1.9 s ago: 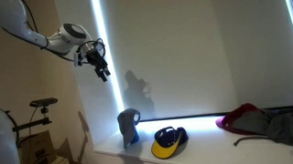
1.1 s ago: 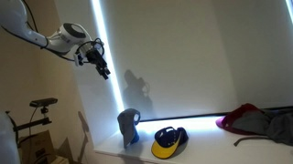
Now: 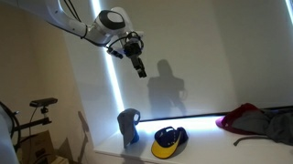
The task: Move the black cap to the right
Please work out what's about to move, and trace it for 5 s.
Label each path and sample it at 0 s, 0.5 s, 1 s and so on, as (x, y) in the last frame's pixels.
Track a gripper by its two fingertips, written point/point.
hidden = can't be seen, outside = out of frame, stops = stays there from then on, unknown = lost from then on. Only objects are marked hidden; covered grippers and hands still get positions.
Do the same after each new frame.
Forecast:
gripper: (143, 76)/(145, 77) (148, 88)/(145, 90) (173, 101)/(166, 107) (178, 107)/(167, 112) (203, 128)/(179, 135) (183, 116)/(166, 124) (164, 119)/(150, 127) (169, 115)/(158, 121) (178, 117)/(168, 122) (180, 124)/(169, 127) (186, 123)/(176, 126)

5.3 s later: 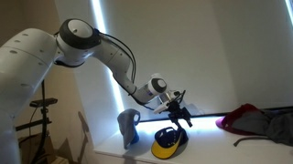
black cap with yellow underbrim: (169, 143) (169, 143) (169, 143) (170, 142) (174, 139) (182, 112) (195, 73) (224, 44) (230, 40) (231, 29) (251, 18)
gripper: (191, 125)/(181, 128) (190, 129)/(178, 130) (190, 130)/(179, 131) (188, 132)/(183, 133) (188, 128)/(188, 128) (183, 96)/(183, 96) (192, 51)/(192, 51) (223, 14)/(223, 15) (224, 22)/(224, 22) (214, 6)/(214, 6) outside

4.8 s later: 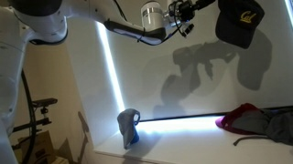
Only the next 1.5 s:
black cap with yellow underbrim: (239, 19) (270, 16) (282, 37) (291, 116)
gripper: outside outside (279, 12)/(278, 13) (288, 32)/(280, 34)

